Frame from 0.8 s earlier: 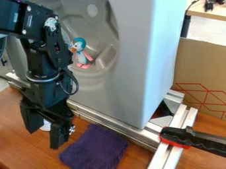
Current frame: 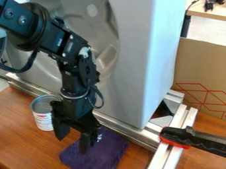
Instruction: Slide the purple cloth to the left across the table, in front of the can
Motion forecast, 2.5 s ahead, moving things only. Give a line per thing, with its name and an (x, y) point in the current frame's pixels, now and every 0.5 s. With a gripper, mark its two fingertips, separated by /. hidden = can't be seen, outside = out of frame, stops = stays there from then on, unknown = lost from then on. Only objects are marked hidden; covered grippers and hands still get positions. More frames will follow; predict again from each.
purple cloth: (95, 149) (95, 149) (92, 149) (88, 149) (59, 155) (45, 158)
black robot gripper: (61, 139)/(83, 153) (70, 141)/(92, 153) (70, 143)/(92, 155) (68, 146)/(90, 157) (26, 162)/(52, 165) (9, 163)/(35, 168)

